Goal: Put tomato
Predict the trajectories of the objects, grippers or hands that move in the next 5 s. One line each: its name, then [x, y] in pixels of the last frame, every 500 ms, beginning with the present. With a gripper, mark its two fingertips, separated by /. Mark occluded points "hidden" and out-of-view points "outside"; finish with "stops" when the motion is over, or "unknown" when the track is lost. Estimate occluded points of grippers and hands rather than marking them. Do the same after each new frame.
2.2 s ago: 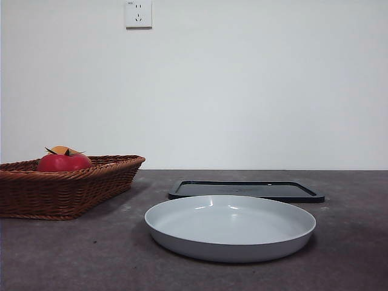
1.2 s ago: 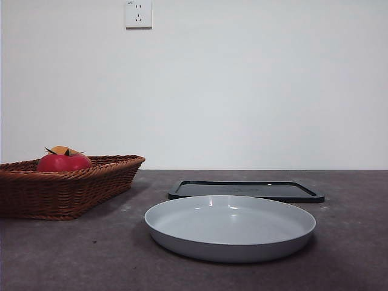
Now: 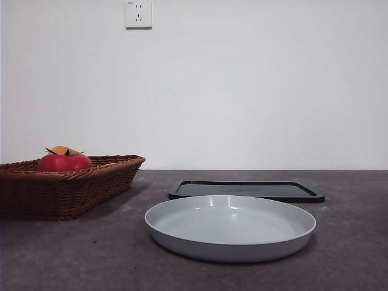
red tomato: [64, 178] [64, 178] [64, 178] [64, 178] [64, 178] [64, 178] [65, 178] [66, 173] [82, 142] [140, 80] [201, 125]
left gripper: outside outside outside [56, 72]/[7, 85] [79, 119]/[32, 130] [86, 150]/[41, 157] [91, 168]/[47, 175] [93, 169]/[52, 174] [107, 135]/[67, 142] [163, 69]/[123, 87] [227, 115]/[183, 129]

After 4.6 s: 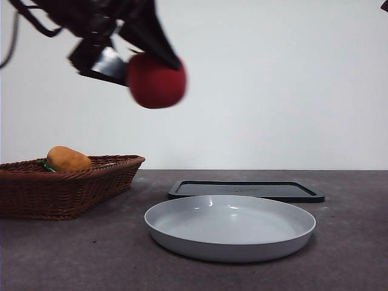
red tomato: [157, 80] [212, 138] [224, 194] [224, 198] [225, 200] [225, 200] [225, 200] [225, 200] [225, 200] [226, 200] [224, 184]
left gripper: [181, 69]/[139, 89] [239, 129]/[195, 141] [252, 190]/[206, 191] [258, 184]/[208, 186] [242, 150]/[191, 157] [143, 37]/[99, 70] [56, 2]/[18, 47] [39, 0]/[4, 46] stops
right gripper: outside outside outside outside outside outside [341, 3]/[371, 38] [287, 27]/[319, 67] [218, 114]/[260, 135] [196, 188]/[245, 189] [195, 191]/[243, 183]

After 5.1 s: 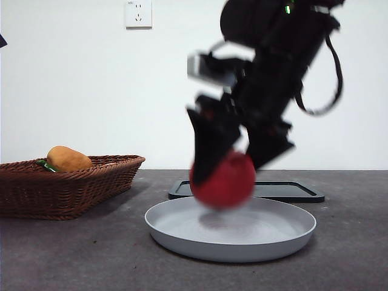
red tomato: [222, 178] [233, 100] [237, 152] [239, 173] stops
left gripper: [40, 0]/[6, 45] [40, 0]/[6, 45] [40, 0]/[6, 45] [40, 0]/[6, 45] [40, 0]/[6, 45] [40, 0]/[6, 45] [40, 0]/[6, 45] [40, 0]/[6, 45] [24, 4]/[17, 17] [22, 7]/[19, 13] [22, 7]/[19, 13]
right gripper: [195, 185]/[242, 176] [212, 103]/[249, 102] [218, 157]/[253, 152] [219, 180]/[256, 177] [242, 96]/[283, 100] outside outside outside [372, 4]/[377, 12] [370, 4]/[373, 10] [370, 4]/[373, 10]

